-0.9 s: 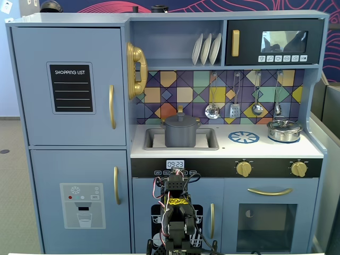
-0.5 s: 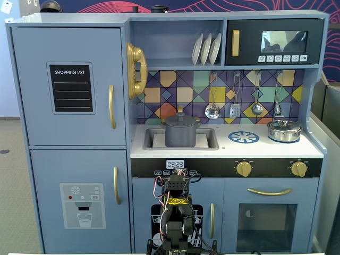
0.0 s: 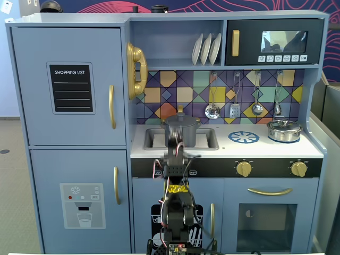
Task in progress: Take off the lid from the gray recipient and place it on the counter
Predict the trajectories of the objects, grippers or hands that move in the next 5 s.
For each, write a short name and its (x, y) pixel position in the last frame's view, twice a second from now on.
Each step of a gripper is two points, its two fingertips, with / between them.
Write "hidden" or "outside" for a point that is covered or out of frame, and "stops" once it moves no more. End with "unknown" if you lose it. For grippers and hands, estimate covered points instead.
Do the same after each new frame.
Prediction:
gray pot lid: (181, 120) (181, 120) (181, 120) (181, 120) (181, 120) (193, 113) (215, 119) (228, 132) (236, 144) stops
black robot gripper: (172, 147)/(178, 147) (168, 122)/(182, 122) (171, 119)/(186, 119) (174, 116)/(189, 116) (176, 115)/(186, 115) (189, 109)/(195, 110) (210, 114)/(216, 115) (225, 127)/(231, 128) (232, 139)/(239, 139) (212, 140)/(220, 140) (192, 141)/(202, 142)

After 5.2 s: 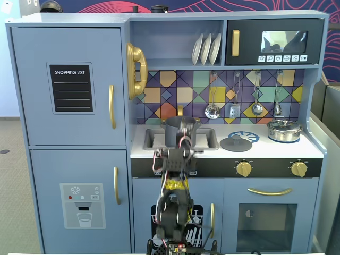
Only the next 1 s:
black robot gripper: (184, 141)/(194, 142) (181, 156)/(189, 157) (178, 171)/(184, 171)

